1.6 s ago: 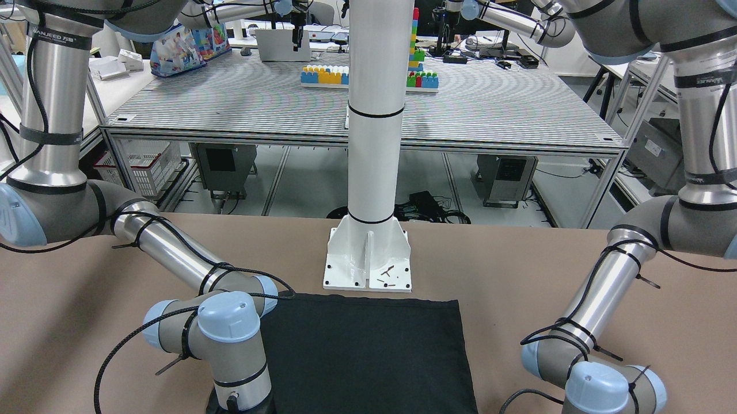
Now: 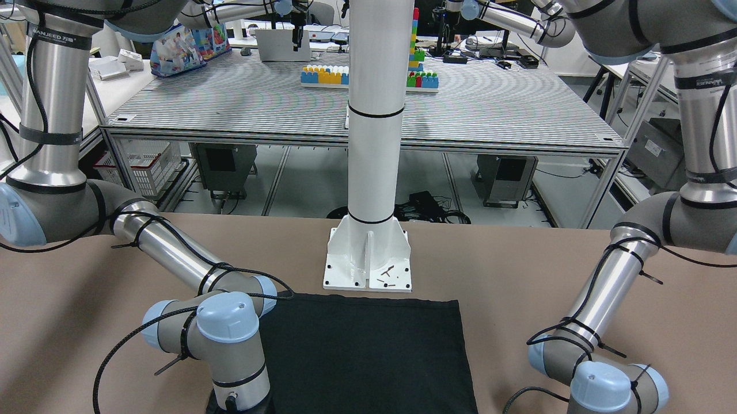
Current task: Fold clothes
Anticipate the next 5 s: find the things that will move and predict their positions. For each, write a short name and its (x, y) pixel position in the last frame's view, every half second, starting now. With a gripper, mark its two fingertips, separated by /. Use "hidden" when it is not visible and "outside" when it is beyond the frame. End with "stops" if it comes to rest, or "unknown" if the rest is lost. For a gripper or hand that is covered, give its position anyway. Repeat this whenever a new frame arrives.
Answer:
left gripper: outside outside outside outside outside outside (217, 413)/(265, 408) (204, 387)/(250, 379) (203, 361)/(245, 351) (212, 340)/(250, 331) (221, 319)/(254, 311)
right gripper: outside outside outside outside outside outside outside (456, 393)/(503, 408) (454, 381)/(500, 395) (451, 361)/(494, 374) (448, 340)/(488, 352)

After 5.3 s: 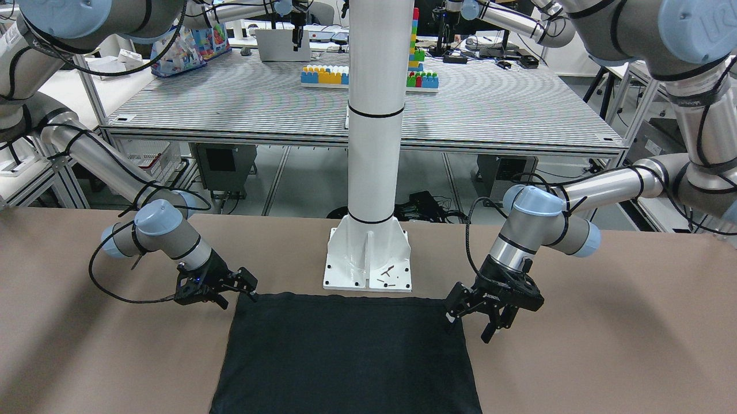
left gripper: (226, 308)/(256, 301) (235, 304)/(255, 299) (245, 299)/(255, 297) (251, 297)/(255, 296) (252, 298)/(255, 297) (252, 298)/(255, 297) (251, 299)/(255, 298) (251, 299)/(254, 297) (250, 297)/(253, 296) (249, 294)/(253, 293) (249, 291)/(252, 289)
right gripper: (447, 330)/(485, 342) (447, 330)/(485, 342) (447, 330)/(485, 342) (442, 323)/(478, 337) (434, 309)/(467, 325) (434, 304)/(466, 317) (433, 299)/(465, 309) (434, 298)/(464, 307) (436, 300)/(462, 308) (440, 292)/(457, 298) (444, 284)/(452, 287)

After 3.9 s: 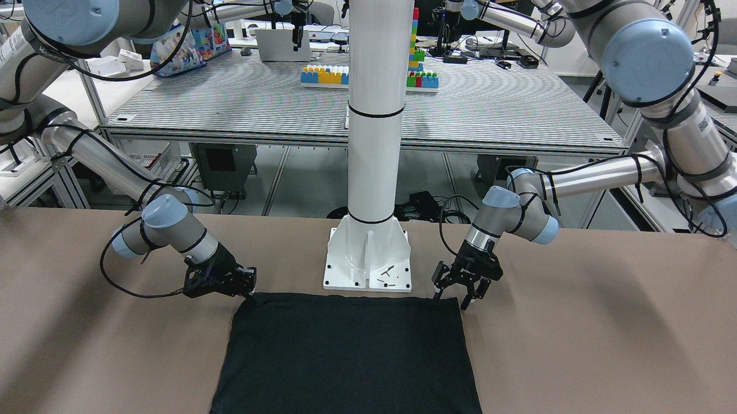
black T-shirt: (346, 359) (346, 357) (347, 354) (346, 348) (342, 334) (335, 327) (331, 327) (332, 348) (332, 362) (333, 374) (335, 384)
left gripper: (250, 298)/(253, 297) (249, 295)/(253, 293) (249, 292)/(252, 290) (246, 274)/(249, 271) (239, 239)/(240, 235) (233, 244)/(234, 240) (227, 258)/(228, 255) (217, 300)/(218, 297) (210, 336)/(212, 333) (203, 371)/(206, 367) (198, 398)/(201, 394)
right gripper: (435, 301)/(463, 309) (439, 293)/(458, 299) (443, 285)/(452, 288) (442, 269)/(446, 271) (433, 244)/(436, 247) (426, 235)/(429, 238) (425, 239)/(428, 241) (441, 275)/(444, 278) (454, 323)/(458, 325) (467, 374)/(472, 375) (477, 413)/(483, 413)

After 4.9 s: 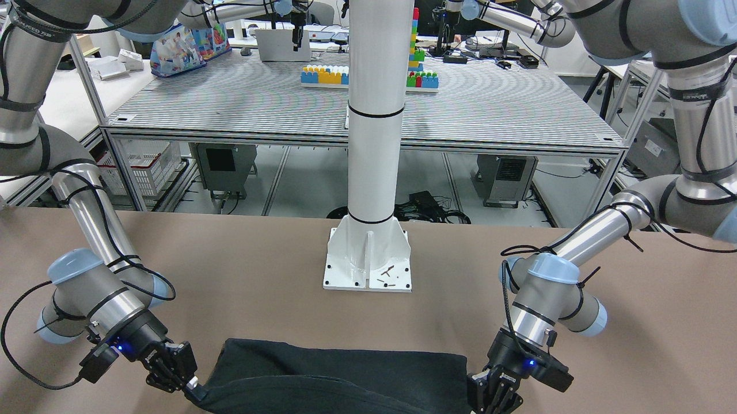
left gripper: (198, 398)/(201, 394) outside outside outside outside (172, 413)/(198, 409) (186, 402)/(209, 398) (213, 379)/(231, 374) (226, 368)/(237, 363) (227, 365)/(233, 361) (230, 347)/(232, 343)

